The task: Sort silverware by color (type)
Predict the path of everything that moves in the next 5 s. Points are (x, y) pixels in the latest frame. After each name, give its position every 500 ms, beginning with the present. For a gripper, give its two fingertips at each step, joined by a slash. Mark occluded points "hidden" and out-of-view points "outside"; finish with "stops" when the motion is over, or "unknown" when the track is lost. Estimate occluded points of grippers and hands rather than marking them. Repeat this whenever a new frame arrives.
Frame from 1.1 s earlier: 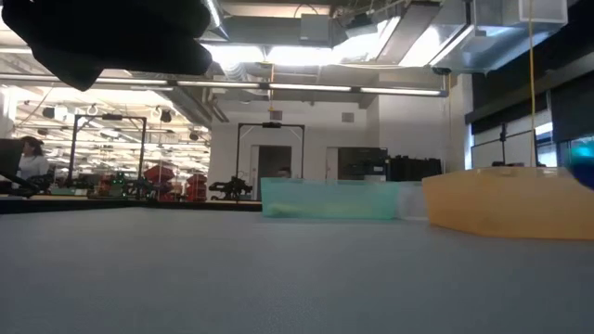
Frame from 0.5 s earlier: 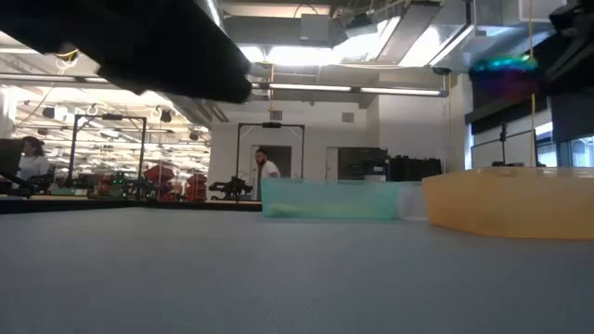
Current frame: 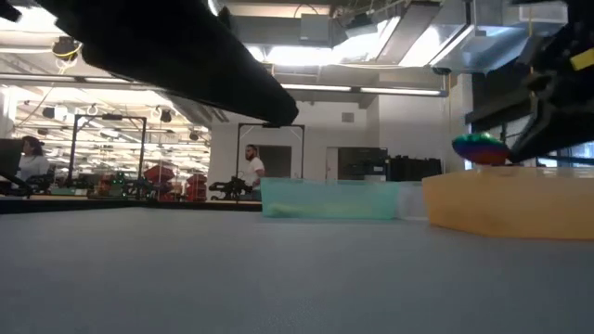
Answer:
iridescent rainbow spoon: (503, 152) (513, 224) stops
robot's left gripper: (295, 118)/(291, 113) (322, 120)/(318, 117) (263, 79)/(262, 73) (250, 117)/(250, 113) (232, 112)/(231, 108) (205, 107)/(204, 99) (191, 106)/(189, 100) (180, 103)/(178, 97) (168, 94)/(167, 92) (156, 84)/(156, 84) (155, 79)/(155, 78)
robot's right gripper: (507, 158)/(507, 157) (498, 148)/(489, 139) (447, 121)/(442, 119) (437, 110)/(433, 113) (453, 93)/(450, 96) (458, 113)/(456, 116) stops

